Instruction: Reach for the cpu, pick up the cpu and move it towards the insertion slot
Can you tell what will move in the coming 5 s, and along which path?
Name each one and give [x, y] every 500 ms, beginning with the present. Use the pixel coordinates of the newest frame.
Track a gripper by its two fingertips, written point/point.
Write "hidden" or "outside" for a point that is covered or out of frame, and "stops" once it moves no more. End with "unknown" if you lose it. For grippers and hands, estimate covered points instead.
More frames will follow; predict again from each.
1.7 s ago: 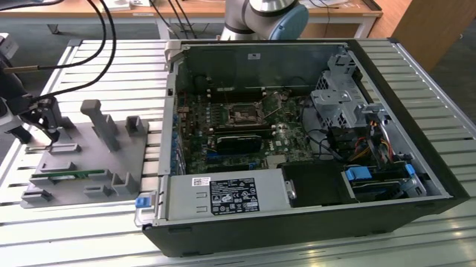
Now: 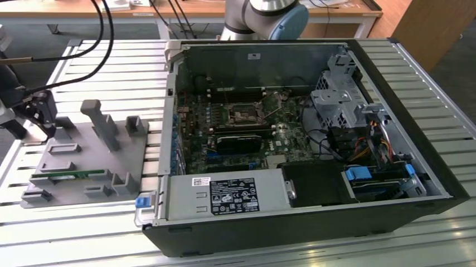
square silver CPU: [35, 136] [33, 134] [31, 132] [30, 130] [28, 129] [26, 127] [24, 125] [22, 124] [20, 122] [18, 120] [16, 117]
gripper: [53, 132]/[28, 133] [51, 130]/[26, 131] [50, 128]/[24, 130] [49, 126]/[23, 128] [47, 125]/[21, 126] [46, 123]/[19, 125] [44, 121]/[18, 123] [43, 120]/[16, 121] [41, 117]/[14, 119] [39, 115]/[12, 117] [38, 114]/[10, 115]

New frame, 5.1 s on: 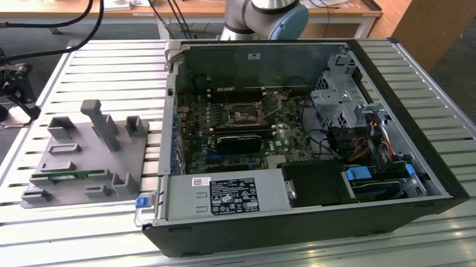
square silver CPU: [16, 117] [14, 115] [11, 112] [8, 109] [4, 106] [1, 103] hidden hidden hidden hidden hidden
gripper: [37, 113]/[9, 115] [36, 111]/[7, 113] [33, 109]/[5, 110] [31, 106]/[2, 107] [27, 102]/outside [24, 97]/outside [17, 90]/outside [9, 81]/outside [2, 72]/outside outside outside

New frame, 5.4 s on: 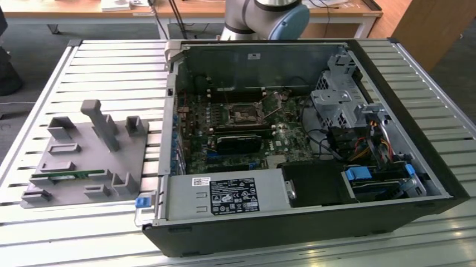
square silver CPU: hidden [0, 62] [9, 63] [22, 63] [33, 63] [44, 62] [50, 62] [59, 62] [66, 61] [70, 61] [79, 61]
gripper: [5, 59]/outside [20, 59]/outside [32, 58]/outside [46, 58]/[12, 59] [58, 58]/[24, 59] [66, 58]/[33, 59] [74, 57]/[41, 58] [82, 57]/[50, 58] [88, 57]/[55, 58] [92, 57]/[60, 58] [101, 57]/[69, 58]

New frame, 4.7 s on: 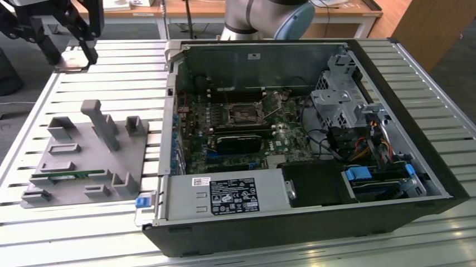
square silver CPU: [74, 61] [83, 61] [94, 61] [105, 60] [116, 60] [127, 60] [138, 59] [148, 59] [157, 59] [166, 59] [174, 58]
gripper: [95, 57]/[63, 58] [104, 57]/[72, 58] [115, 57]/[83, 58] [126, 56]/[95, 57] [135, 56]/[105, 57] [149, 56]/[119, 57] [158, 56]/[128, 57] [167, 55]/[137, 56] [176, 55]/[146, 56] [185, 55]/[155, 56] [192, 55]/[163, 56]

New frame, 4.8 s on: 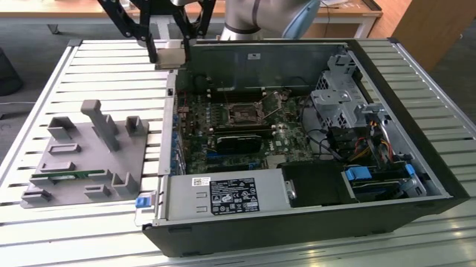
square silver CPU: [171, 59] [180, 58] [189, 57] [198, 56] [210, 54] [219, 52] [223, 49] [226, 45] [231, 43] [236, 40] [241, 38]
gripper: [189, 55]/[160, 56] [198, 55]/[168, 56] [206, 54]/[177, 54] [216, 52]/[187, 53] [226, 51]/[198, 52] [235, 49]/[207, 50] [238, 45]/[211, 46] [241, 42]/[215, 43] [245, 40]/[220, 40] [250, 37]/[226, 38] [254, 35]/[230, 36]

